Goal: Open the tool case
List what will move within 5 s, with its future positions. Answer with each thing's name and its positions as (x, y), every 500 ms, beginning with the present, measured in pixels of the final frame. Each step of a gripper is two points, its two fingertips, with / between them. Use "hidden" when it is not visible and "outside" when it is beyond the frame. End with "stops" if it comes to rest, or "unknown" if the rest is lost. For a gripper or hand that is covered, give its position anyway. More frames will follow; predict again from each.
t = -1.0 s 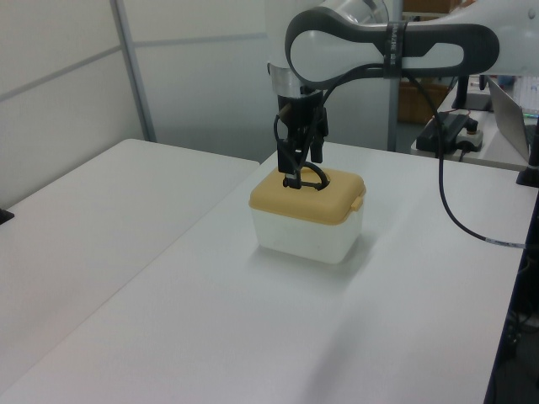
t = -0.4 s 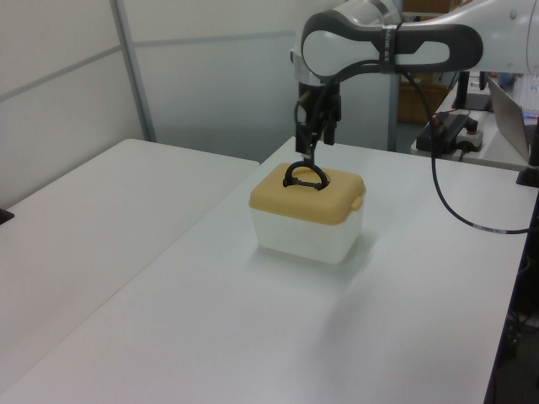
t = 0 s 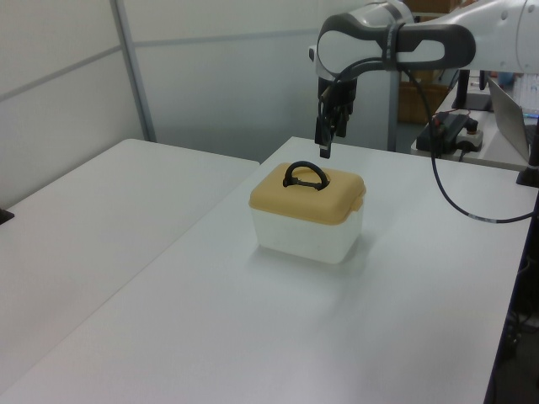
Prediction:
yellow case lid with black handle: (307, 193) (307, 193) (307, 193) (307, 193) (308, 191) (296, 173) (256, 200) (250, 260) (259, 306) (254, 316) (253, 317)
gripper: (341, 137)/(326, 157) (327, 159)/(313, 179) (316, 172)/(303, 187) (313, 176)/(308, 182) (314, 175)/(313, 176) (304, 157)/(303, 159) (262, 182)/(260, 184) (252, 237)/(251, 239) (258, 284)/(257, 286) (257, 297)/(256, 300) (259, 272)/(251, 288)

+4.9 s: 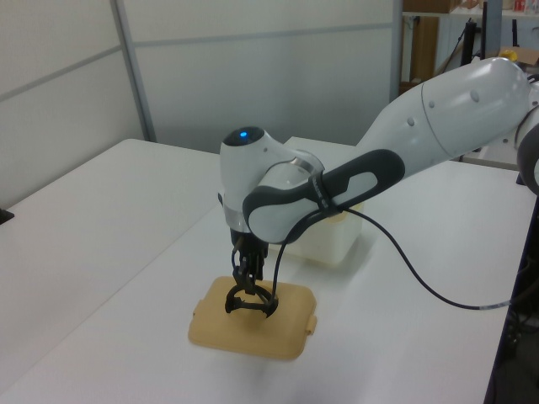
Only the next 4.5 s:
gripper: (257, 281)/(251, 294) (279, 213)/(263, 239) (312, 167)/(294, 191) (334, 143)/(314, 165) (335, 138)/(315, 160) (335, 141)/(315, 162) (334, 143)/(314, 164) (332, 144)/(312, 165) (332, 145)/(312, 166) (331, 149)/(311, 169)

